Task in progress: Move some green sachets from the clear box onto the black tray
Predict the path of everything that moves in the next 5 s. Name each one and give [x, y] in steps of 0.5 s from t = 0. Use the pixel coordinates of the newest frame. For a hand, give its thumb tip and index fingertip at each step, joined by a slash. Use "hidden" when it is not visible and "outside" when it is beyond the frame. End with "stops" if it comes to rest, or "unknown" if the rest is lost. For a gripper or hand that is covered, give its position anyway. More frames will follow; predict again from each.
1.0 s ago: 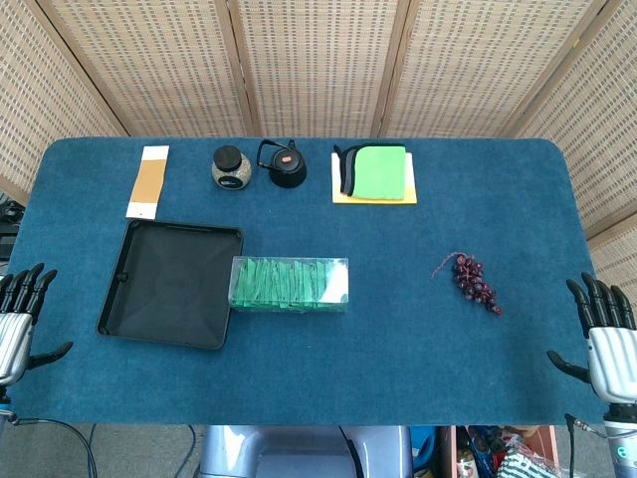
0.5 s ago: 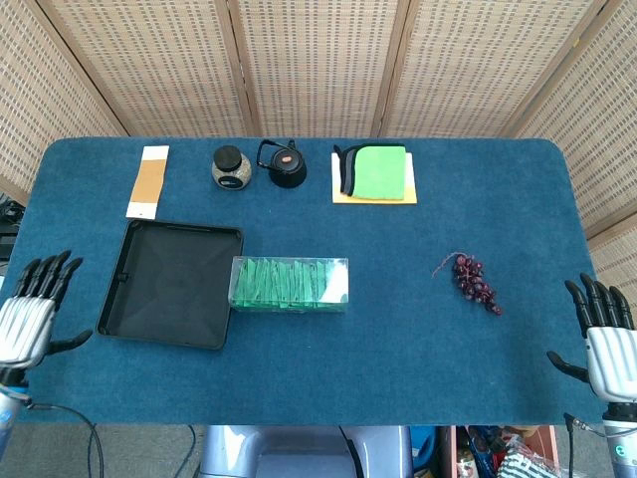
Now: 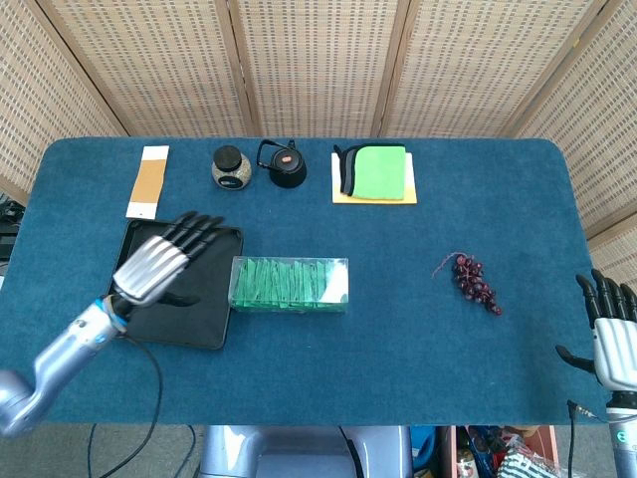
clear plastic box with hinged lid: [289, 284] [289, 284] [289, 284] [289, 284] [290, 282] [291, 276] [291, 261] stops
left robot hand: [199, 300]/[220, 234] [246, 306]/[281, 249] [265, 308]/[303, 255] [271, 306]/[301, 265] [275, 289]/[295, 264] [266, 247]/[281, 224] [236, 214]/[246, 192] [248, 222]/[262, 200] [265, 269]/[288, 247] [274, 275]/[299, 255] [286, 283]/[311, 263]
right robot hand: [556, 347]/[577, 276] [561, 347]/[584, 277] [565, 347]/[588, 276] [566, 347]/[589, 276] [566, 347]/[588, 277] [563, 347]/[585, 276] [553, 339]/[573, 268] [547, 337]/[565, 268] [552, 337]/[572, 267] stops

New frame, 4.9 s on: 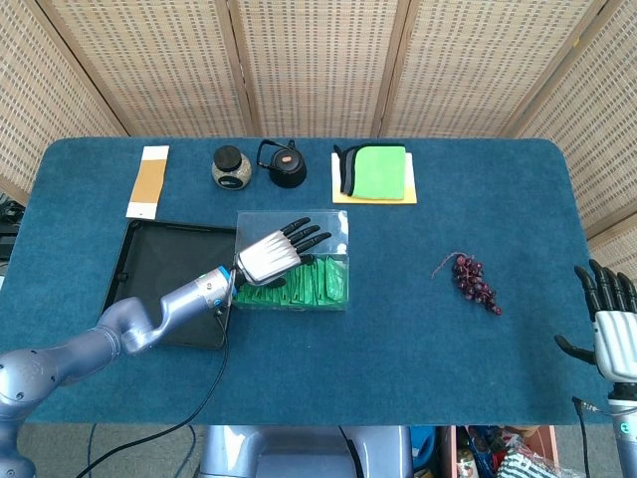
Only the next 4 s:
small bunch of green sachets: [298, 282] [298, 282] [300, 283] [303, 283] [305, 279] [303, 268] [294, 249] [236, 231] [181, 250]
left robot hand: [285, 282]/[311, 262] [289, 288]/[315, 269] [294, 290]/[318, 273] [297, 288]/[318, 275] [296, 282]/[315, 270] [288, 270]/[303, 258] [268, 250]/[279, 240] [206, 236]/[216, 223] [153, 252]/[161, 242]
right robot hand: [555, 337]/[575, 267] [557, 337]/[579, 267] [557, 337]/[579, 267] [557, 337]/[578, 267] [555, 338]/[577, 267] [553, 338]/[573, 267] [548, 338]/[568, 269] [545, 340]/[563, 270] [541, 341]/[558, 271]

